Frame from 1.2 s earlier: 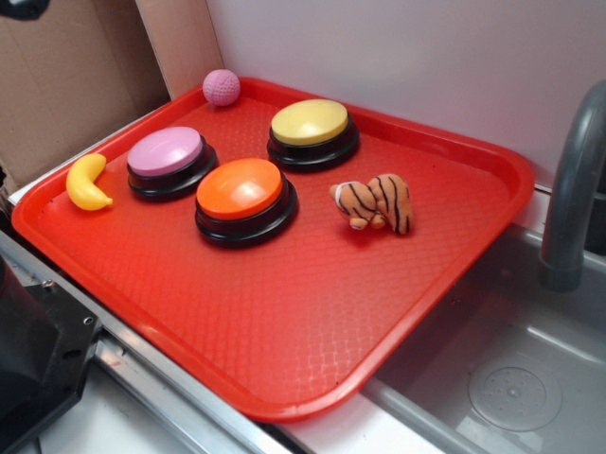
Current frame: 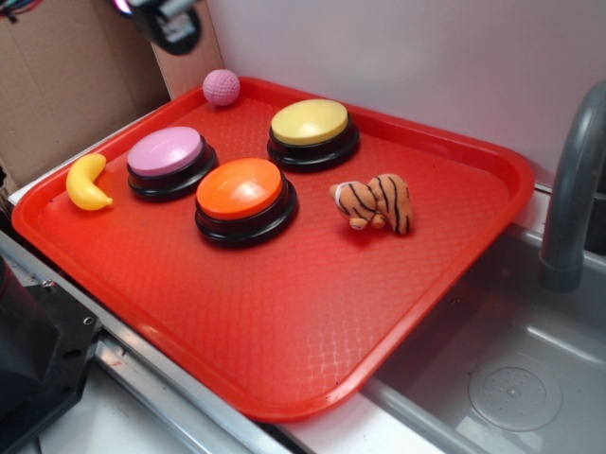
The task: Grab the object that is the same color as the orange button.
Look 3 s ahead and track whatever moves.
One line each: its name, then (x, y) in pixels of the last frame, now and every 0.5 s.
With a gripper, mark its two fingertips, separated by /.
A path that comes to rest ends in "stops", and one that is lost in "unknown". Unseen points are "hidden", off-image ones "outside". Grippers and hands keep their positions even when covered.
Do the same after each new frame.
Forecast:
orange striped plush tiger: (375, 202) (375, 202) (375, 202) (375, 202) (369, 200) (355, 194) (319, 159)
robot's right gripper: (152, 19)/(190, 43) (273, 76)/(307, 105) (334, 133)/(371, 168) (363, 166)/(398, 205) (375, 188)/(407, 224) (373, 197)/(397, 223) (316, 147)/(344, 163)

